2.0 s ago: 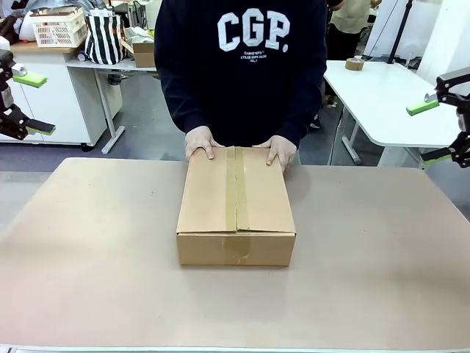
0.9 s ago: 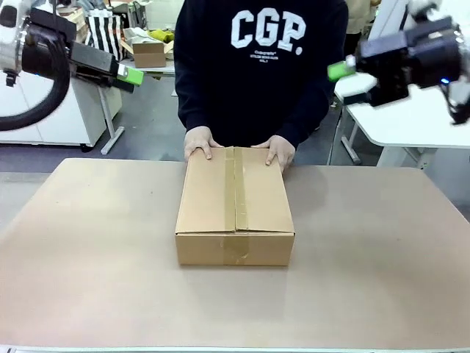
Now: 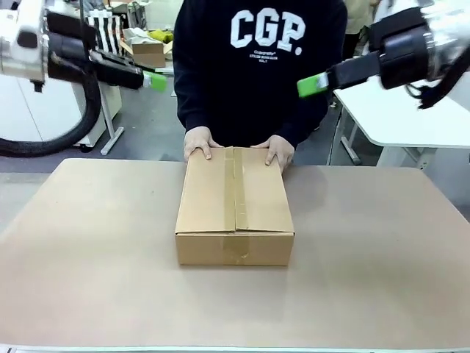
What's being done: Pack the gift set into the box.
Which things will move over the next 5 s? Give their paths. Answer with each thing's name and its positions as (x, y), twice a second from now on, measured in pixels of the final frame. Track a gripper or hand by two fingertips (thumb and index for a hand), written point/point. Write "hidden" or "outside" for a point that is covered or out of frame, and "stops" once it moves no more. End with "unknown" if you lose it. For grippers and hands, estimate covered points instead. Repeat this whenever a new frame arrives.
robot's left gripper: (166, 83)/(156, 71) (204, 183)/(204, 160) (215, 204)/(214, 179) (214, 204)/(214, 180) (209, 208)/(208, 184) (204, 205)/(202, 183) stops
robot's right gripper: (304, 92)/(301, 87) (254, 151)/(262, 170) (243, 196)/(244, 215) (259, 186)/(258, 207) stops

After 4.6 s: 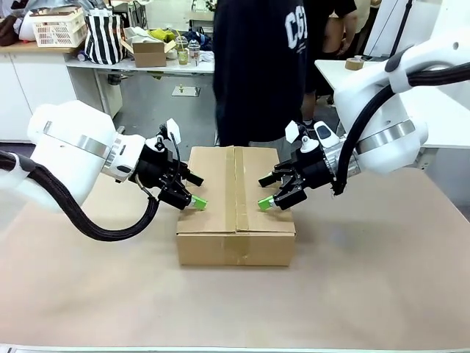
roll of brown packing tape: (354, 64) (354, 64) (359, 64) (333, 62) (278, 67) (269, 83) (256, 101) (243, 113) (234, 109) (239, 124) (240, 138)
hand on the left: outside outside outside outside (280, 57)/(283, 64) (267, 68)/(269, 74) (253, 85)/(256, 89) (244, 101)/(245, 106) (237, 117)/(237, 127) (242, 191)/(241, 205) (243, 233)/(241, 246)
hand on the right: outside (352, 63)/(362, 60) (355, 62)/(366, 60) (336, 62)/(337, 65) (281, 71)/(272, 78) (273, 87)/(258, 96) (259, 79)/(261, 92) (240, 91)/(249, 101) (228, 85)/(241, 99) (233, 104)/(247, 117) (234, 120)/(248, 132)

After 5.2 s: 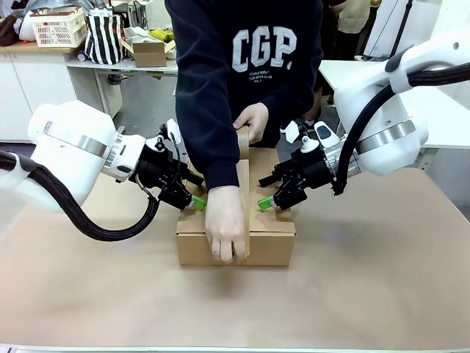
roll of brown packing tape: (239, 143) (239, 144) (238, 143) (237, 142) (236, 140) (235, 131) (235, 124) (235, 121) (235, 120) (236, 127) (238, 133)
hand on the left: (242, 245)/(241, 258) (241, 249)/(236, 260) (245, 229)/(238, 245) (249, 202)/(242, 225) (250, 193)/(244, 219) (249, 196)/(245, 221) (249, 198)/(245, 221) (249, 199)/(246, 221) (249, 195)/(246, 216) (247, 172)/(249, 189) (245, 149)/(251, 161)
hand on the right: (234, 126)/(248, 138) (235, 128)/(248, 139) (234, 127)/(247, 138) (232, 126)/(247, 137) (230, 124)/(245, 134) (230, 117)/(245, 127) (231, 111)/(245, 121) (230, 108)/(244, 118) (230, 108)/(244, 117) (234, 116)/(248, 125) (239, 125)/(252, 133)

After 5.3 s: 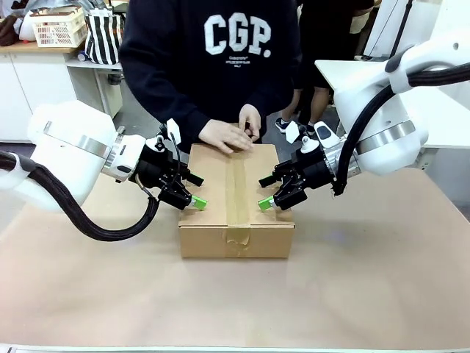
hand on the left: (244, 135)/(253, 145) (246, 135)/(258, 143) (247, 134)/(264, 141) (247, 133)/(265, 140) (248, 135)/(269, 144) (249, 137)/(272, 146) (249, 136)/(271, 145) (248, 136)/(270, 144) (239, 143)/(274, 144) (241, 143)/(275, 136) (256, 135)/(280, 135)

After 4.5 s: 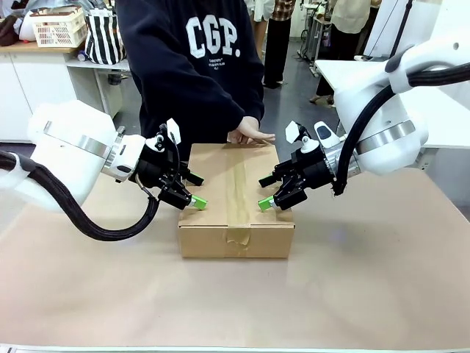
roll of brown packing tape: hidden hidden hidden (289, 142) (292, 140) (285, 148) (286, 148) (289, 154) (292, 158) stops
hand on the left: (241, 143)/(275, 136) (256, 135)/(280, 135) (247, 139)/(265, 145) (220, 145)/(228, 154) (164, 152)/(158, 162) (171, 152)/(164, 161) (173, 151)/(168, 161) (183, 156)/(179, 165) (188, 158)/(184, 166) stops
hand on the right: (245, 136)/(254, 143) (245, 134)/(256, 141) (275, 140)/(282, 148) (294, 141)/(299, 150) (297, 135)/(304, 144) (288, 142)/(294, 152) (291, 146)/(294, 156) (292, 153)/(296, 162) stops
robot's left gripper: (205, 205)/(203, 183) (205, 205)/(203, 183) (205, 205)/(203, 183) (205, 205)/(203, 183) (205, 205)/(203, 183) (205, 205)/(203, 183) (205, 205)/(203, 183) (206, 205)/(206, 185) (161, 194)/(181, 197) (89, 174)/(102, 199) (93, 174)/(106, 199)
robot's right gripper: (260, 186)/(259, 205) (260, 186)/(259, 205) (260, 186)/(259, 205) (260, 186)/(259, 205) (260, 186)/(259, 205) (260, 186)/(259, 205) (260, 186)/(259, 205) (262, 187)/(258, 201) (292, 202)/(285, 197) (353, 174)/(351, 152) (350, 174)/(348, 152)

